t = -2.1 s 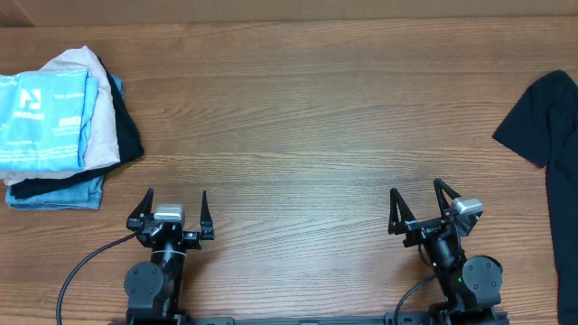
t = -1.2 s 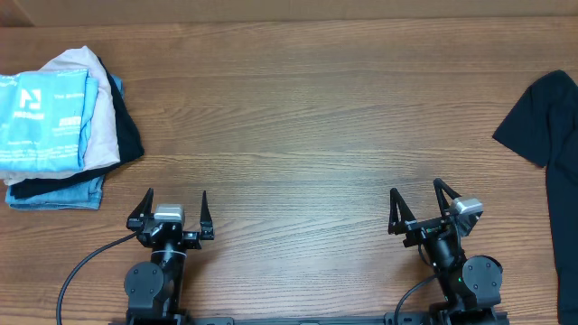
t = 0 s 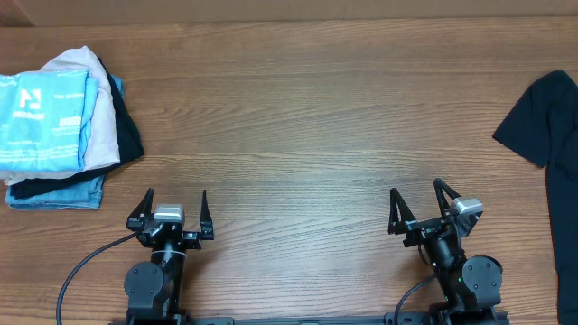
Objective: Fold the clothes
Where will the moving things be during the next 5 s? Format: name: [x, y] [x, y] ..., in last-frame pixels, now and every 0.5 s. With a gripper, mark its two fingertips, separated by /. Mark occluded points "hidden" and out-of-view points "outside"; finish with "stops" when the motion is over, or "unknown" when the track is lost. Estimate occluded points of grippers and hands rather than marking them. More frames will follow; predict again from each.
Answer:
robot's right gripper: [393, 191]/[435, 181] [393, 191]/[435, 181] [393, 191]/[435, 181] [398, 190]/[442, 178] [437, 138]/[496, 133] [535, 78]/[576, 100] [518, 112]/[527, 118] [513, 126]/[513, 127] [354, 113]/[354, 113] [505, 118]/[526, 141] [518, 149]/[522, 154]

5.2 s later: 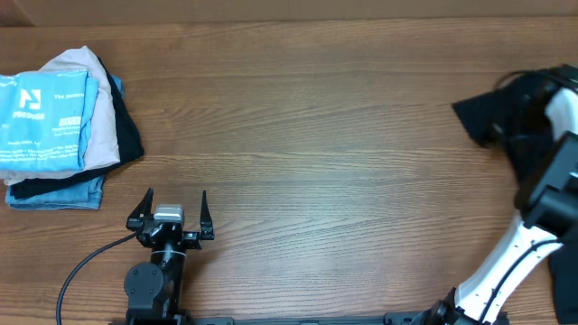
black t-shirt: [547, 155] [362, 160] [325, 163] [325, 164] [325, 164] [325, 164] [325, 163] [326, 155] [325, 147] stops
robot's right gripper: [484, 137]/[484, 137] [255, 168]/[257, 168] [239, 175]/[264, 171] [274, 130]/[299, 125] [285, 139]/[299, 134] [292, 149]/[297, 148] [289, 126]/[289, 126] [328, 33]/[328, 33] [350, 31]/[353, 30] [411, 47]/[458, 45] [423, 160]/[440, 162]

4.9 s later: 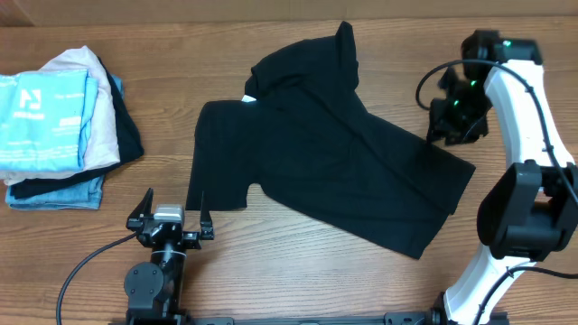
black t-shirt: [325, 149] [325, 149] [325, 149] [329, 146] [338, 139] [344, 134] stops
robot's left gripper: [151, 191]/[201, 191] [151, 191]/[201, 191] [151, 191]/[201, 191] [151, 191]/[201, 191] [151, 191]/[201, 191] [151, 191]/[201, 191] [160, 190]/[211, 198] [193, 161]/[230, 166] [209, 173]/[216, 174] [212, 174]/[212, 174] [212, 175]/[212, 176]
robot's right gripper: [428, 143]/[445, 145] [392, 171]/[410, 170] [395, 173]/[413, 172] [411, 147]/[411, 147] [453, 69]/[456, 68] [445, 62]/[473, 66] [431, 113]/[451, 121] [424, 133]/[446, 143] [421, 173]/[445, 186] [438, 204]/[447, 209] [463, 193]/[464, 194]

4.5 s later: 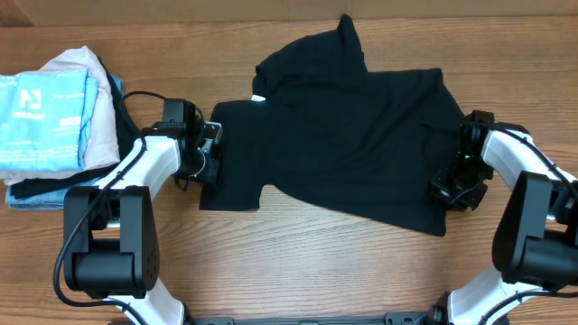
black t-shirt: [344, 134] [344, 135] [344, 135] [344, 135] [344, 136] [343, 141] [342, 142] [322, 137] [296, 131] [286, 128] [286, 128]
robot's left gripper: [212, 174]/[212, 174] [212, 175]/[212, 176] [212, 199]/[232, 197] [211, 121]/[241, 120] [248, 158]/[248, 158] [237, 106]/[275, 109] [249, 73]/[282, 78] [242, 80]/[263, 82] [176, 92]/[208, 82] [201, 106]/[242, 94] [245, 147]/[245, 147]
robot's right gripper: [438, 204]/[447, 209] [463, 193]/[464, 194] [449, 186]/[485, 212] [457, 143]/[492, 170] [456, 145]/[492, 172] [456, 145]/[492, 172] [460, 132]/[495, 158] [460, 130]/[495, 156] [461, 130]/[495, 156] [441, 134]/[446, 137] [379, 165]/[379, 165]

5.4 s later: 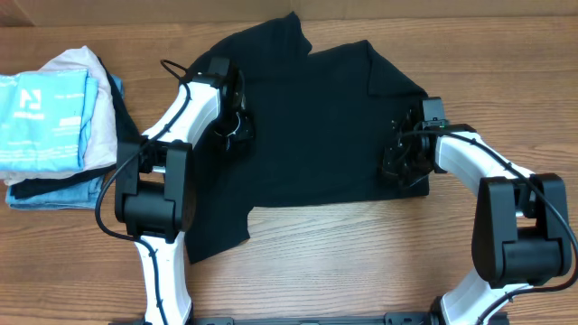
robot's left gripper: [244, 147]/[247, 147] [244, 147]/[247, 147] [244, 147]/[250, 146] [240, 146]/[267, 140] [239, 146]/[272, 138] [221, 138]/[260, 131] [219, 139]/[258, 133] stops
robot's right gripper: [380, 173]/[380, 173] [397, 203]/[397, 203] [400, 173]/[413, 180] [414, 187]/[433, 199] [416, 210]/[417, 211] [406, 177]/[406, 177] [397, 135]/[398, 136] [403, 136]/[417, 146] [403, 149]/[412, 154] [401, 148]/[402, 148] [420, 187]/[421, 187]

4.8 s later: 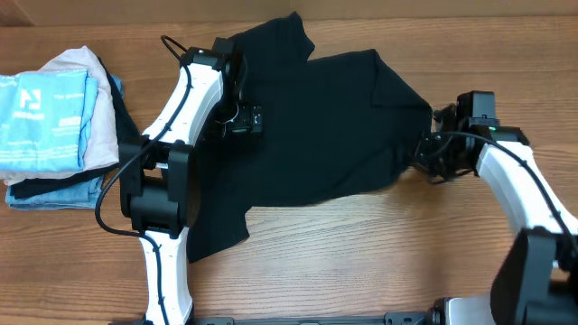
black t-shirt: [286, 129] [293, 137] [295, 141] [295, 142] [295, 142] [295, 142] [297, 142] [296, 142] [295, 142] [294, 142] [288, 143]
robot's left gripper: [215, 141]/[255, 136] [216, 140]/[255, 135] [216, 139]/[255, 134] [215, 140]/[255, 135] [238, 86]/[239, 86] [249, 74]/[249, 74] [277, 100]/[277, 100] [274, 81]/[281, 81] [233, 35]/[233, 35] [233, 61]/[233, 61] [209, 69]/[209, 69]
robot's right gripper: [406, 161]/[406, 161] [430, 211]/[430, 211] [423, 204]/[446, 218] [419, 228]/[419, 228] [425, 137]/[425, 137] [411, 130]/[449, 148] stops

